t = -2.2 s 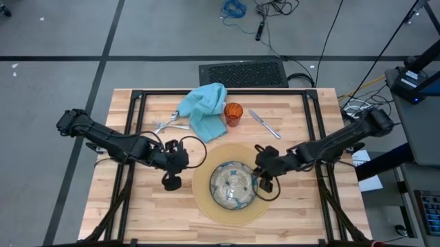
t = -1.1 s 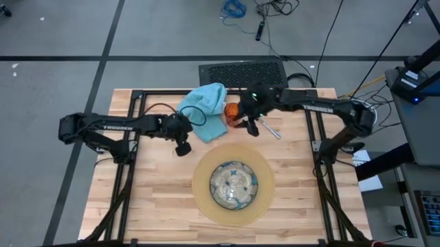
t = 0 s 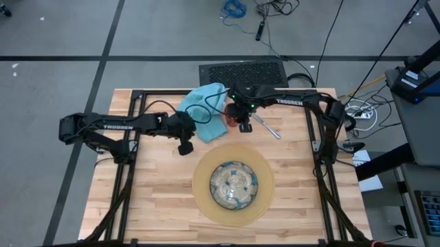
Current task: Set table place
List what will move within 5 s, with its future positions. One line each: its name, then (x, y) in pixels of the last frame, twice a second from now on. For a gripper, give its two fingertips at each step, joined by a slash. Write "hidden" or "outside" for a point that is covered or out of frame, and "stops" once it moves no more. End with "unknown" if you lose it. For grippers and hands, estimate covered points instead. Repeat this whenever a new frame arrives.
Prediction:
orange cup: (233, 115) (237, 108) (263, 97) (275, 99) (287, 101) (291, 102) stops
robot's left gripper: (194, 135)/(194, 135) (194, 135)/(194, 135) (192, 140)/(192, 140) (194, 141)/(194, 141) (194, 143)/(194, 143) (194, 143)/(194, 143) (195, 143)/(195, 143) (195, 143)/(195, 143) (195, 144)/(195, 144) (195, 148)/(195, 148) (197, 148)/(197, 148)
robot's right gripper: (235, 123)/(235, 120) (240, 116)/(240, 116) (262, 105)/(262, 105) (280, 110)/(280, 110) (285, 107)/(286, 106) (285, 103)/(287, 101) (269, 111)/(270, 109) (267, 122)/(268, 121) (267, 126)/(268, 125) (269, 130)/(269, 130) (267, 127)/(268, 126)

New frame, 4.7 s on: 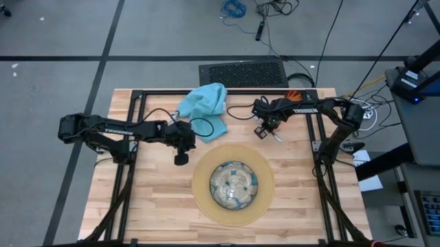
silver table knife: (265, 127) (265, 130) (266, 130) (267, 131) (269, 143) (272, 163) (275, 177) (278, 182) (277, 179) stops
robot's left gripper: (195, 148)/(195, 148) (196, 149)/(196, 149) (196, 149)/(196, 149) (197, 149)/(197, 149) (197, 150)/(197, 150) (197, 153)/(197, 153) (196, 159)/(196, 159) (196, 159)/(196, 159) (196, 159)/(196, 159) (196, 159)/(196, 159) (194, 141)/(194, 141)
robot's right gripper: (268, 129)/(268, 128) (267, 128)/(268, 127) (268, 133)/(271, 130) (270, 135)/(271, 135) (273, 149)/(274, 149) (275, 170)/(275, 170) (280, 184)/(281, 184) (280, 189)/(281, 189) (279, 184)/(282, 184) (278, 183)/(280, 183) (265, 162)/(267, 161)

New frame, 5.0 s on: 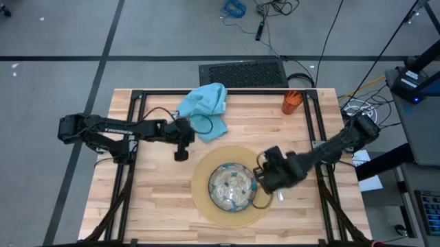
light blue cloth napkin: (205, 110) (205, 110) (205, 110) (206, 110) (207, 110) (208, 110) (208, 110) (211, 111) (212, 115) (203, 122) (204, 121)
robot's left gripper: (194, 141)/(194, 141) (191, 123)/(191, 123) (190, 118)/(190, 118) (201, 113)/(201, 113) (210, 112)/(210, 112) (208, 113)/(209, 115) (192, 109)/(197, 117) (203, 114)/(205, 119) (206, 111)/(206, 111) (201, 108)/(201, 108) (203, 104)/(203, 104)
robot's right gripper: (265, 162)/(267, 161) (247, 140)/(249, 138) (246, 130)/(248, 128) (239, 127)/(240, 125) (236, 131)/(237, 128) (236, 132)/(237, 130) (236, 132)/(237, 130) (236, 134)/(236, 132) (236, 133)/(236, 130) (226, 127)/(227, 123) (228, 121)/(231, 113)

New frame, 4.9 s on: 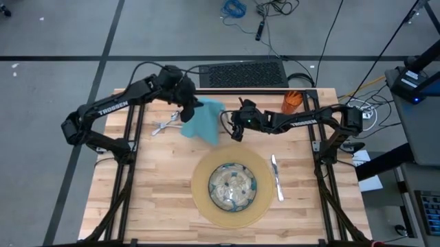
light blue cloth napkin: (203, 120) (207, 124) (207, 122) (208, 120) (223, 121) (233, 112) (222, 95) (221, 101) (230, 111) (228, 108) (228, 108)
robot's left gripper: (203, 104)/(203, 104) (207, 109)/(207, 109) (205, 111)/(205, 111) (195, 99)/(197, 102) (206, 106)/(208, 115) (221, 110)/(222, 122) (232, 121)/(234, 133) (218, 115)/(222, 125) (202, 98)/(207, 108) (229, 124)/(229, 135) (211, 92)/(217, 101)
robot's right gripper: (228, 122)/(231, 115) (230, 119)/(234, 112) (231, 113)/(231, 113) (234, 111)/(234, 111) (241, 96)/(241, 96) (237, 70)/(237, 70) (221, 44)/(221, 44) (223, 53)/(223, 53) (238, 65)/(238, 65) (235, 58)/(235, 58) (239, 60)/(239, 60)

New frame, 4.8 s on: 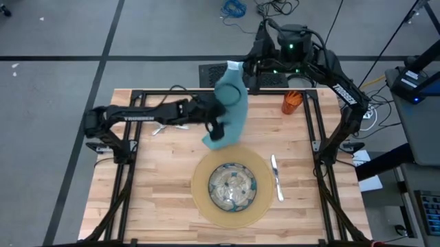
light blue cloth napkin: (228, 107) (228, 108) (229, 110) (219, 112) (224, 114) (226, 117) (227, 121) (225, 127) (223, 133) (223, 139) (227, 145)
robot's left gripper: (227, 110)/(230, 120) (209, 87)/(214, 96) (236, 107)/(237, 119) (229, 79)/(236, 89) (222, 81)/(230, 91) (221, 81)/(228, 91) (219, 91)/(224, 102) (221, 112)/(222, 123) (214, 109)/(216, 120) (205, 103)/(207, 115) (211, 101)/(213, 114)
robot's right gripper: (231, 63)/(231, 63) (240, 63)/(240, 63) (231, 68)/(231, 68) (219, 74)/(219, 74) (238, 67)/(238, 67) (255, 90)/(255, 90) (248, 109)/(248, 109) (255, 155)/(255, 155) (232, 144)/(232, 144) (235, 98)/(235, 98) (237, 128)/(237, 128)

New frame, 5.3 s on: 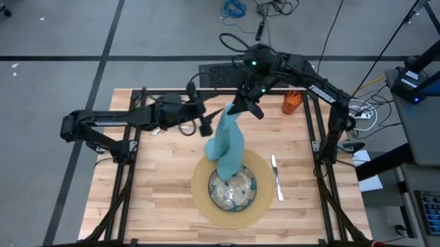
robot's left gripper: (219, 95)/(224, 107) (225, 90)/(231, 102) (212, 102)/(214, 111) (222, 108)/(225, 122) (222, 102)/(226, 115) (217, 98)/(222, 111) (219, 108)/(223, 121) (219, 111)/(222, 124) (220, 109)/(224, 122) (227, 113)/(230, 126) (228, 105)/(233, 116)
robot's right gripper: (227, 115)/(227, 115) (224, 116)/(224, 116) (230, 120)/(230, 120) (226, 118)/(226, 118) (226, 120)/(226, 120) (226, 125)/(226, 125) (228, 122)/(228, 122) (229, 119)/(229, 119) (228, 121)/(228, 121) (227, 124)/(227, 124) (224, 125)/(224, 125)

